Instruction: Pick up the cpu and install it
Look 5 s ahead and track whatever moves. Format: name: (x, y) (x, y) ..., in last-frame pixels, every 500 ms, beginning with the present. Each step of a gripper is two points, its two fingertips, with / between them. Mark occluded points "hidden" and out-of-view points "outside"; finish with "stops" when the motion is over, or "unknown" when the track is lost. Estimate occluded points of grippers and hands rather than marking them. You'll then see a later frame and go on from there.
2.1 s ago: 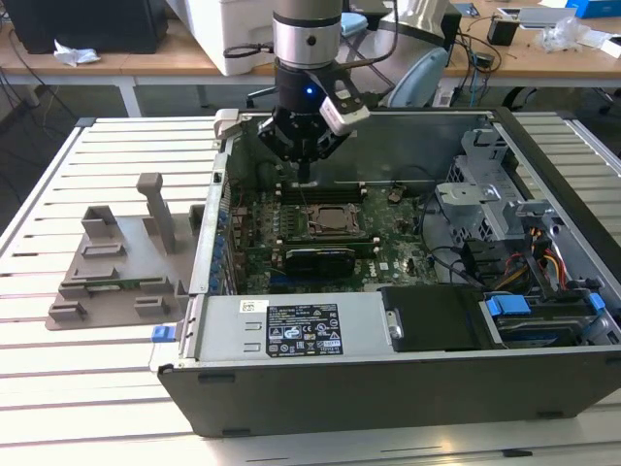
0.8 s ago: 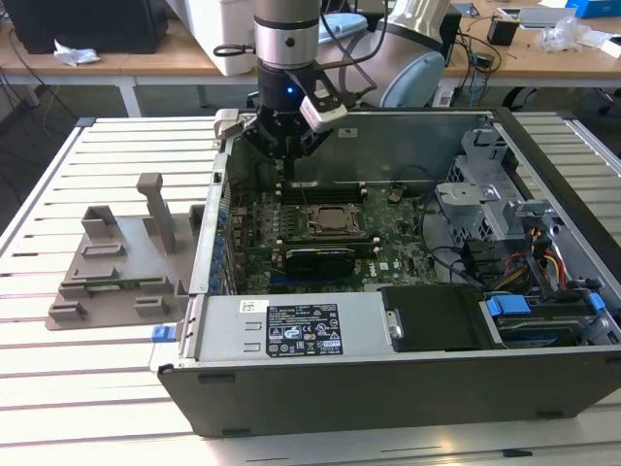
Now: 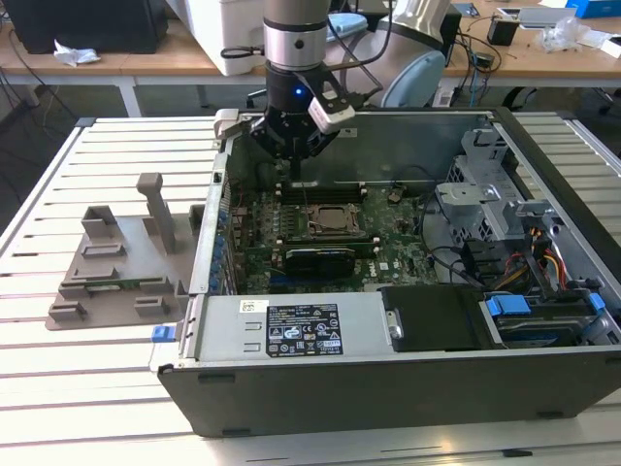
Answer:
metal CPU socket lever: (304, 194) (307, 194) (310, 193) (318, 195) (326, 197) stops
gripper: (289, 180)/(289, 180) (296, 180)/(296, 180) (301, 180)/(301, 180) (308, 180)/(308, 180) (314, 180)/(314, 180) (316, 180)/(316, 180) (316, 184)/(316, 184) (316, 184)/(316, 184) (316, 187)/(316, 187) (317, 191)/(316, 191) (318, 193)/(318, 193)

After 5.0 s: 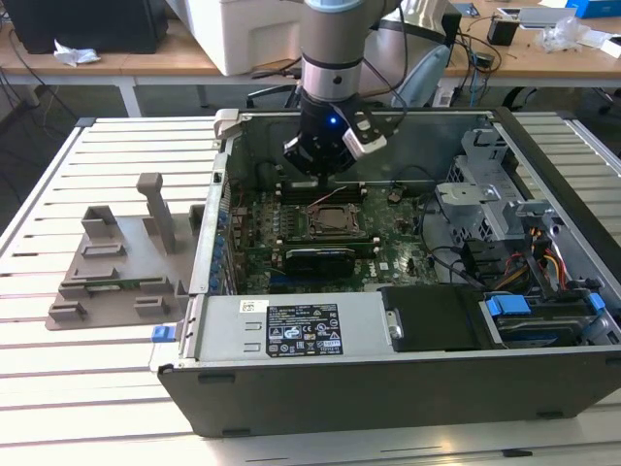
gripper: (318, 193)/(318, 193) (324, 194)/(323, 194) (326, 196)/(326, 196) (331, 199)/(330, 199) (335, 201)/(334, 201) (335, 203)/(335, 203) (336, 205)/(335, 205) (336, 204)/(336, 204) (337, 203)/(336, 203) (338, 212)/(337, 212) (339, 221)/(339, 221)

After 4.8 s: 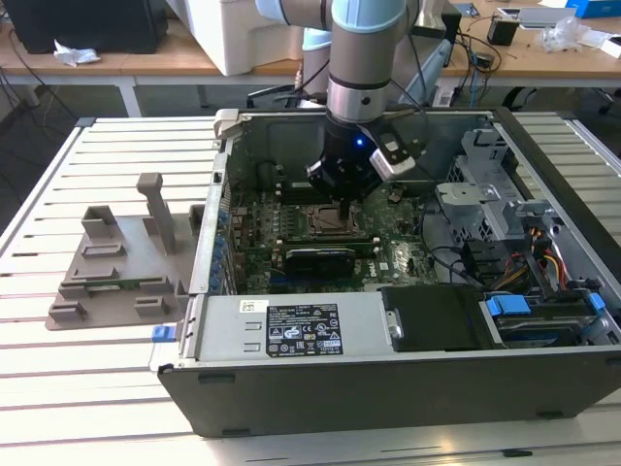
gripper: (339, 218)/(338, 218) (339, 219)/(339, 219) (341, 207)/(340, 207) (342, 195)/(341, 196) (342, 194)/(341, 194) (342, 194)/(341, 194) (342, 194)/(341, 194) (343, 202)/(342, 202) stops

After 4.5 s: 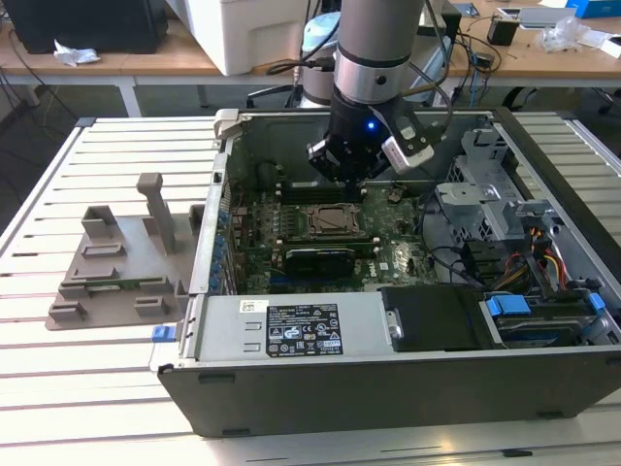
gripper: (342, 200)/(342, 200) (342, 204)/(342, 204) (342, 207)/(341, 207) (340, 212)/(340, 212) (337, 220)/(337, 220) (330, 226)/(330, 226) (325, 232)/(325, 232) (324, 234)/(324, 235) (322, 237)/(321, 237) (311, 239)/(311, 239) (304, 240)/(304, 240)

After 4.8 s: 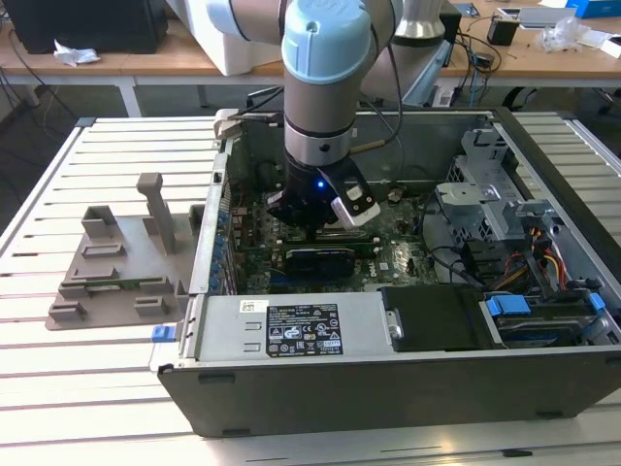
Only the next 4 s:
gripper: (307, 240)/(307, 240) (300, 241)/(300, 241) (300, 240)/(299, 240) (301, 238)/(300, 238) (303, 234)/(303, 235) (308, 230)/(308, 230) (321, 232)/(321, 232) (327, 227)/(327, 227) (329, 219)/(328, 219)

